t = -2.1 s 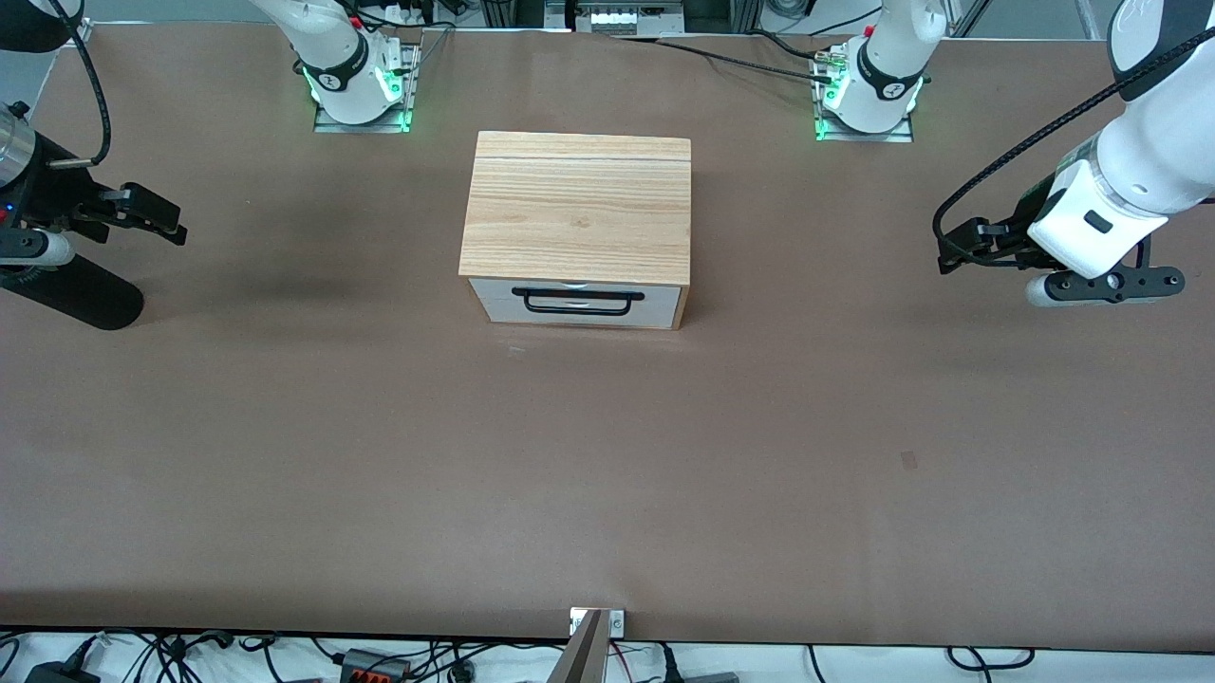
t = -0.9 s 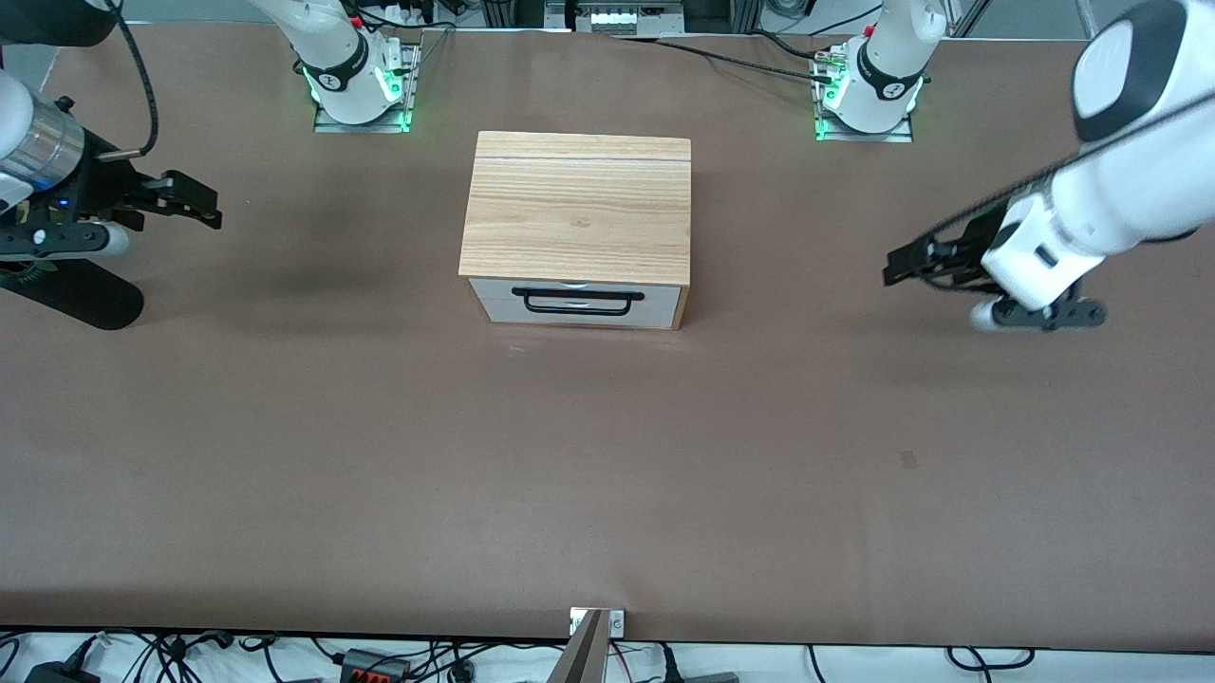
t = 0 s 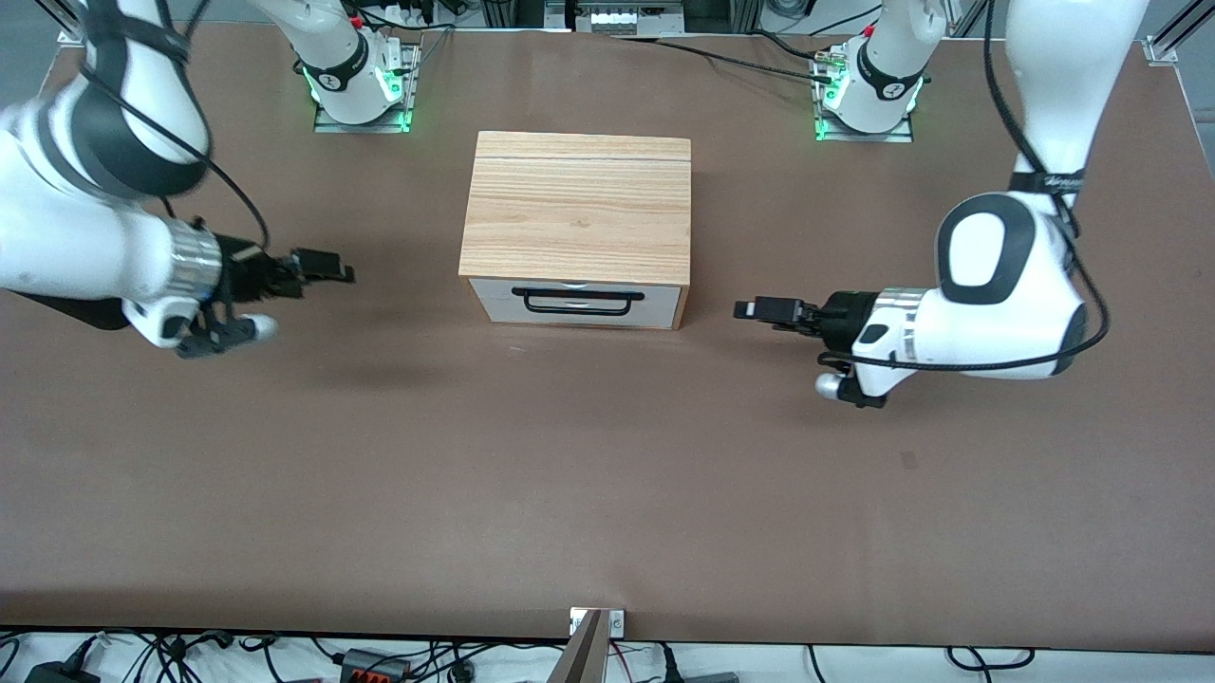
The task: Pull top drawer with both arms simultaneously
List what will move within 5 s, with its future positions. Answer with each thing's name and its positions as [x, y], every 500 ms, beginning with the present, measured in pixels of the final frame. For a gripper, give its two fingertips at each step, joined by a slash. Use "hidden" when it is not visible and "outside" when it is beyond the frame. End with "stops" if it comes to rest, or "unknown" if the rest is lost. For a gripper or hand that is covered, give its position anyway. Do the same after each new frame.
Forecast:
wooden drawer with white front and black handle: [575, 231] [575, 231] [575, 231] [575, 231] [575, 231] [575, 232] [575, 233] [575, 240] [577, 257] [582, 273] [586, 280]
robot's left gripper: [735, 310]/[770, 322] [685, 325]/[701, 346] [633, 306]/[642, 331] [617, 295]/[622, 317] [608, 298]/[609, 309] [605, 301]/[605, 307] [602, 306]/[602, 310] [600, 316]/[600, 319] [600, 335]/[600, 338] [607, 352]/[607, 355] [613, 361]/[614, 365]
robot's right gripper: [303, 292]/[350, 276] [431, 322]/[455, 295] [513, 332]/[524, 308] [545, 319]/[548, 303] [552, 309]/[552, 305] [551, 310]/[551, 306] [551, 313]/[551, 310] [552, 322]/[553, 318] [551, 340]/[552, 337] [557, 358]/[558, 355] [562, 367]/[563, 364]

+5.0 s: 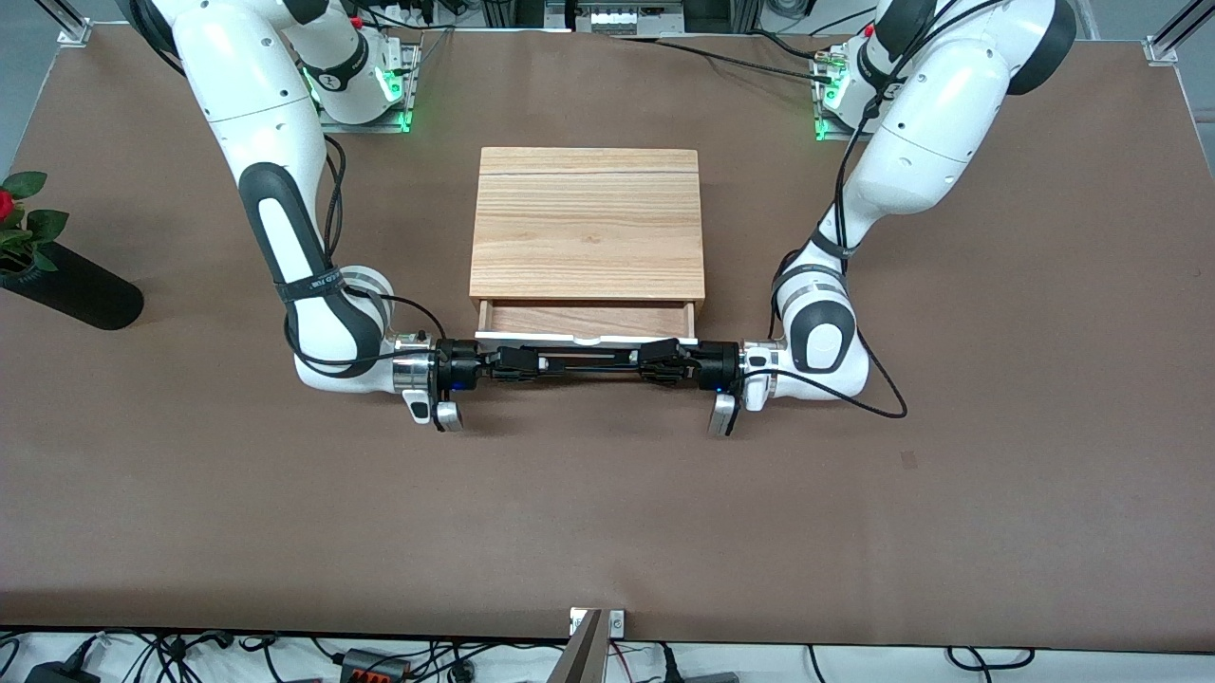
wooden drawer with white front and black handle: [587, 281] [581, 289] [581, 292] [583, 302] stops
robot's left gripper: [613, 362]/[613, 365] [609, 366]/[610, 370] [611, 368]/[615, 380] [617, 381]/[627, 405] [618, 387]/[627, 411] [620, 396]/[628, 417] [682, 416]/[701, 433] [761, 387]/[803, 409] [868, 343]/[932, 345] [947, 293]/[1016, 289] [955, 252]/[1025, 248]
robot's right gripper: [562, 367]/[563, 364] [572, 388]/[578, 380] [531, 389]/[551, 371] [428, 411]/[465, 384] [380, 416]/[423, 386] [351, 415]/[398, 385] [247, 366]/[301, 339] [141, 262]/[213, 245] [126, 262]/[199, 254] [84, 240]/[159, 240] [97, 231]/[170, 235]

